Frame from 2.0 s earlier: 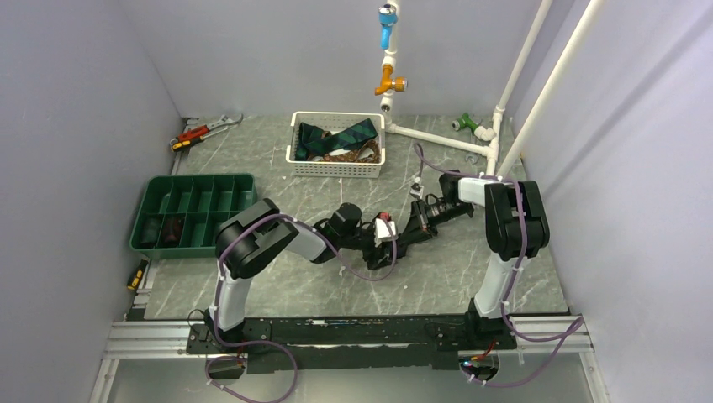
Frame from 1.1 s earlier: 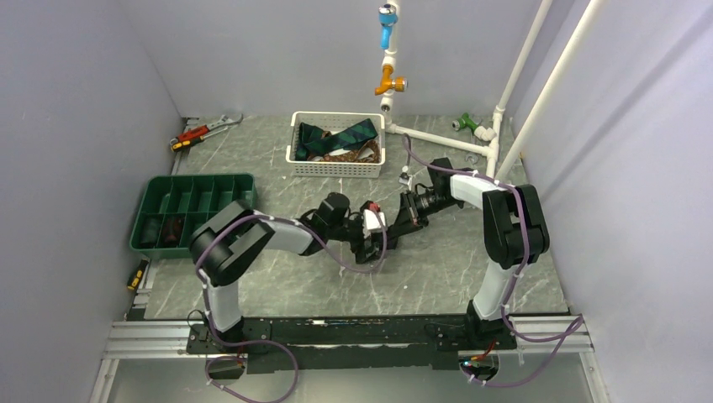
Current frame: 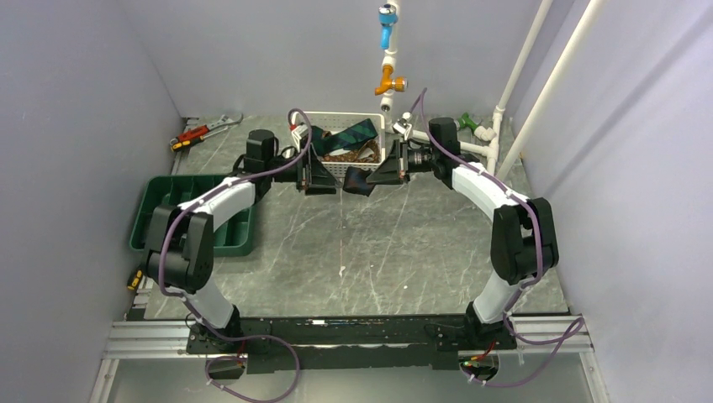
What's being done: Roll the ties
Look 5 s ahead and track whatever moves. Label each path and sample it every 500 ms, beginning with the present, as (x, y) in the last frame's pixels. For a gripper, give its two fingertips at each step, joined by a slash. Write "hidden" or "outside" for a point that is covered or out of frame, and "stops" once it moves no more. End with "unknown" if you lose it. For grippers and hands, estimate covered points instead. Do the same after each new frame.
dark rolled tie: (358, 181) (358, 186) (355, 186) (353, 188) (352, 190) (337, 194) (254, 192) (194, 203) (183, 218) (187, 225) (193, 228)
robot's left gripper: (336, 191)/(342, 185) (353, 193)/(356, 186) (357, 195)/(360, 188) (358, 196)/(361, 189) (359, 195)/(360, 192) (348, 198)/(350, 194) (251, 192)/(260, 190) (183, 205)/(197, 205) (177, 220)/(191, 220) (184, 229)/(198, 228) (192, 229)/(205, 228)
robot's right gripper: (368, 180)/(368, 181) (367, 185)/(367, 185) (364, 185)/(364, 185) (361, 186)/(362, 187) (363, 188)/(363, 188) (365, 182)/(372, 189) (369, 186)/(379, 189) (372, 188)/(384, 188) (377, 196)/(390, 194) stops

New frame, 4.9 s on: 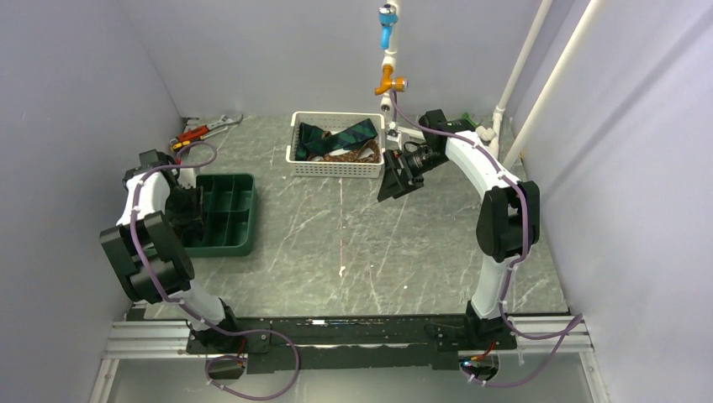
robot's left gripper: (192, 229)/(205, 228) (190, 228)/(203, 228) (187, 220)/(201, 215) (188, 225)/(198, 215) (190, 233)/(198, 222) (193, 239)/(201, 228) (193, 239)/(201, 227) (193, 240)/(209, 218) (191, 237)/(208, 213) (192, 231)/(205, 215) (197, 235)/(209, 220)

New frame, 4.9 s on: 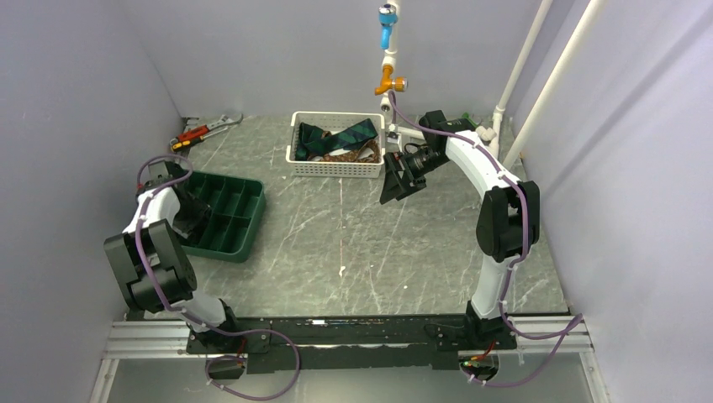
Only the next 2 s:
robot's left gripper: (197, 234)/(209, 220) (193, 233)/(215, 210) (181, 202)/(208, 181) (198, 130)/(234, 131) unknown
robot's right gripper: (381, 201)/(396, 198) (381, 201)/(396, 198) (382, 195)/(397, 191) (413, 171)/(432, 167) unknown

